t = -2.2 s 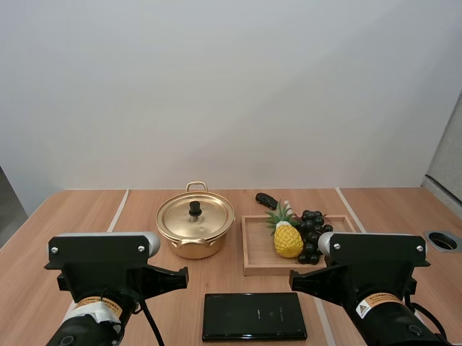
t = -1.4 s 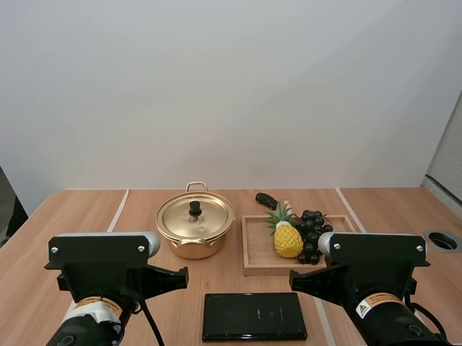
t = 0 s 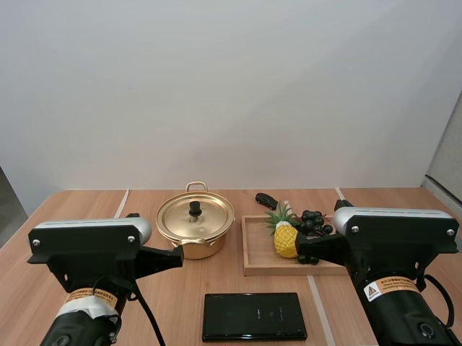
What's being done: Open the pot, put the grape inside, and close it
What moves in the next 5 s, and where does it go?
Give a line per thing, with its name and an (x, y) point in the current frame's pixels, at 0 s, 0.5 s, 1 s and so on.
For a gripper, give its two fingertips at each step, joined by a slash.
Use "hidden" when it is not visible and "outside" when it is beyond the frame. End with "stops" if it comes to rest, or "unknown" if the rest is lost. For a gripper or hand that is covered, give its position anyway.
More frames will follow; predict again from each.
robot's left gripper: (137, 219)/(137, 219) (136, 218)/(136, 218) (136, 218)/(136, 218) (134, 210)/(134, 210) (96, 115)/(96, 115) outside outside (143, 99)/(143, 99) (158, 128)/(158, 128) (140, 129)/(176, 131) (145, 133)/(182, 139)
robot's right gripper: (343, 205)/(343, 205) (344, 204)/(344, 204) (344, 204)/(344, 204) (348, 195)/(348, 195) (388, 126)/(388, 126) (377, 7)/(377, 7) (364, 60)/(364, 60) (338, 108)/(338, 108) (334, 155)/(334, 155) (316, 159)/(352, 159) (313, 159)/(354, 159)

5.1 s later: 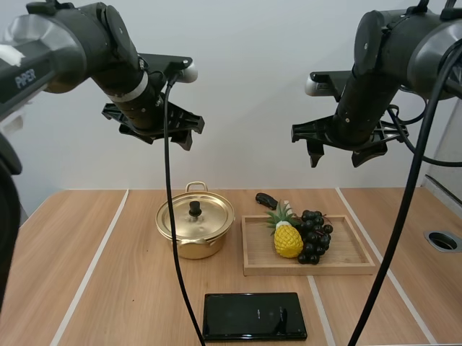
gold pot lid with black knob: (196, 216) (196, 216) (196, 216) (196, 216) (196, 216) (196, 216) (194, 216) (191, 197) (173, 107) (152, 9) hidden
robot's left gripper: (154, 138)/(189, 144) (166, 166)/(197, 172) (171, 179)/(197, 188) (179, 188)/(203, 198) (182, 193)/(206, 201) (184, 197)/(207, 205) (192, 201)/(202, 204) (191, 185)/(201, 187) (184, 104)/(196, 107) outside outside
robot's right gripper: (313, 159)/(354, 159) (313, 159)/(354, 159) (313, 159)/(354, 159) (313, 159)/(353, 159) (313, 159)/(353, 159) (312, 159)/(353, 159) (312, 159)/(353, 159) (312, 159)/(353, 159) (312, 159)/(353, 159) (304, 157)/(344, 158) (301, 180)/(338, 179)

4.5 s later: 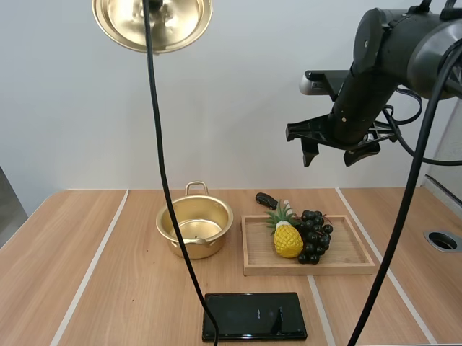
bunch of dark grapes: (313, 236) (313, 236) (313, 236) (313, 236) (312, 236) (310, 235) (309, 235) (312, 192) (315, 137) (287, 117) (211, 147)
yellow toy pineapple: (286, 233) (286, 233) (286, 233) (286, 233) (282, 233) (278, 233) (274, 233) stops
robot's right gripper: (305, 158)/(345, 158) (300, 176)/(338, 176) (298, 203)/(332, 201) (294, 211)/(327, 211) (305, 221)/(338, 224) (300, 225)/(332, 231) (304, 233)/(324, 237) (313, 184)/(331, 188) (322, 121)/(341, 120) (295, 87)/(313, 86) (205, 127)/(218, 121)

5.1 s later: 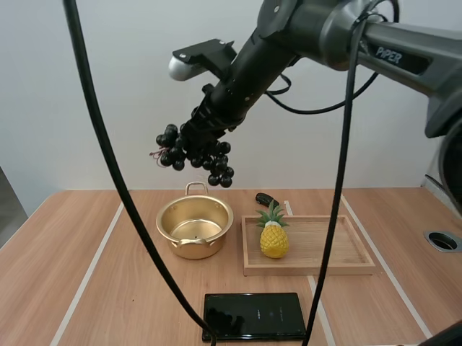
bunch of dark grapes: (196, 154) (193, 181) (193, 205) (191, 218) (196, 222) stops
robot's right gripper: (194, 141)/(206, 133) (189, 180)/(200, 172) (187, 194)/(198, 187) (192, 212)/(201, 204) (202, 219)/(211, 212) (196, 225)/(206, 218) (193, 228)/(214, 217) (185, 208)/(210, 195) (190, 130)/(220, 120) (257, 48)/(294, 43) outside

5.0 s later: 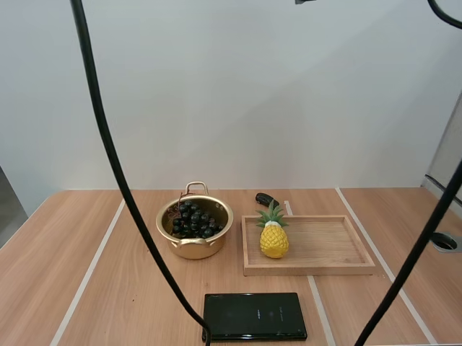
gold pot lid with black knob: hidden (136, 4) (153, 66) (173, 142) (185, 181) (189, 199) (190, 212) (192, 216) stops
robot's left gripper: outside outside (150, 54)/(167, 58) (170, 127)/(184, 129) (184, 166)/(196, 168) (188, 183)/(199, 185) (186, 200)/(197, 202) (189, 202)/(200, 203) (190, 204)/(201, 205) (189, 205)/(202, 207) (183, 204)/(211, 208)

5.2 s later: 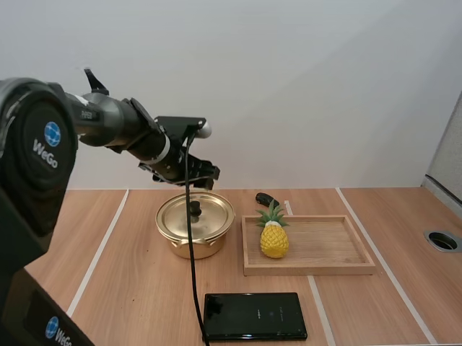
robot's left gripper: (182, 181)/(211, 184) (171, 37)/(195, 44) outside outside outside (49, 13)/(49, 13) (84, 76)/(84, 76) (141, 183)/(141, 183) (148, 196)/(148, 196) (129, 197)/(129, 197) (133, 207)/(133, 207)
robot's right gripper: outside outside outside outside (387, 16)/(387, 16) (415, 59)/(415, 59) (407, 83)/(407, 83) (345, 190)/(345, 190) (340, 194)/(340, 194) (330, 210)/(330, 210) (325, 237)/(325, 237)

